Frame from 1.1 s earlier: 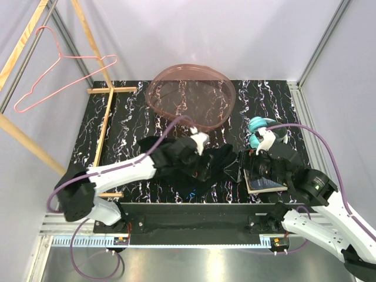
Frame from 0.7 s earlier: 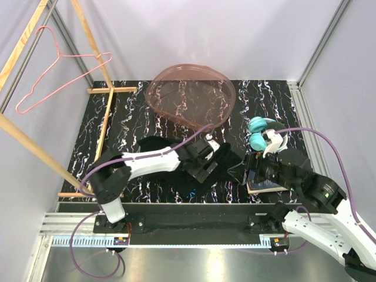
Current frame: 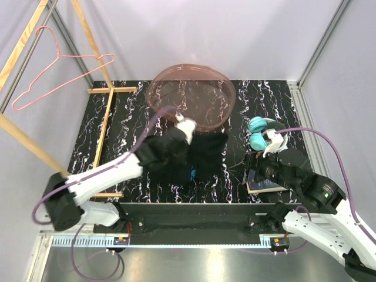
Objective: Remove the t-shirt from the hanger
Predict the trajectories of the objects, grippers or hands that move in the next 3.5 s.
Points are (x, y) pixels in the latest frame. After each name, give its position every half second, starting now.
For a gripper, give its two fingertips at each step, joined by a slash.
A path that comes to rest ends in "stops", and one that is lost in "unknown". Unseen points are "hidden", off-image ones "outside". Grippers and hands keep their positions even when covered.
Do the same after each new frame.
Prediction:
black t-shirt: (187, 157) (206, 102) (204, 77) (197, 68) (197, 95) (200, 106) stops
robot's left gripper: (187, 152)/(188, 152) (196, 76)/(197, 76) (195, 38)/(195, 38) (190, 44)/(190, 44) (188, 101)/(193, 102) (175, 87)/(195, 92) (193, 175)/(206, 187) (182, 194)/(187, 205)
robot's right gripper: (229, 169)/(245, 164) (227, 166)/(244, 161) (233, 163)/(249, 159) (232, 162)/(249, 159) (229, 163)/(246, 160) (223, 167)/(239, 166) (225, 173)/(238, 176) (225, 179)/(235, 184)

